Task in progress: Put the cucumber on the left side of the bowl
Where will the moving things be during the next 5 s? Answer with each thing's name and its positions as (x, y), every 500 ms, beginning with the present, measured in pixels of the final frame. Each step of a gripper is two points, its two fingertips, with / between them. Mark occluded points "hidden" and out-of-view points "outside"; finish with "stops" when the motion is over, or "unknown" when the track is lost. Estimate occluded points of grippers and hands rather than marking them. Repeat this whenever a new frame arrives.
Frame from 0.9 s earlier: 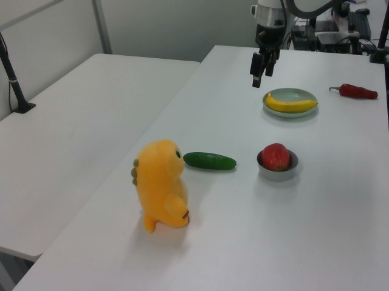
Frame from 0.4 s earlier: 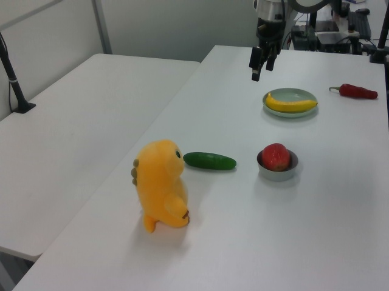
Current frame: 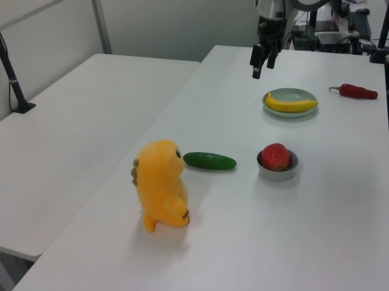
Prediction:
green cucumber: (210, 161) (210, 161) (210, 161) (210, 161) (210, 161) (210, 161) (209, 154) (208, 130) (231, 118) (252, 116) (269, 140)
gripper: (270, 68)/(257, 78) (274, 77)/(261, 87) (239, 105)/(226, 115) (222, 126)/(208, 137) (222, 141)/(208, 155) (219, 149)/(206, 163) (216, 157)/(210, 165) (211, 125)/(204, 132) (231, 109)/(225, 116) (258, 114)/(254, 122) (274, 142)/(273, 152)

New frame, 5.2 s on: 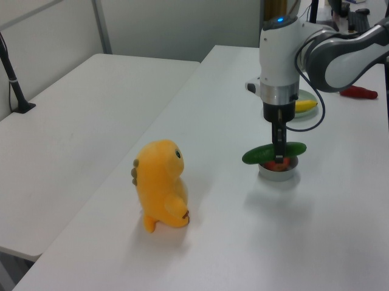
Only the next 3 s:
green cucumber: (274, 152) (267, 170) (273, 181) (272, 192) stops
gripper: (278, 152)/(278, 162) (271, 171)/(268, 181) (278, 181)/(274, 191) (282, 177)/(274, 195) (280, 164)/(272, 183) (273, 104)/(263, 121) (276, 94)/(263, 107)

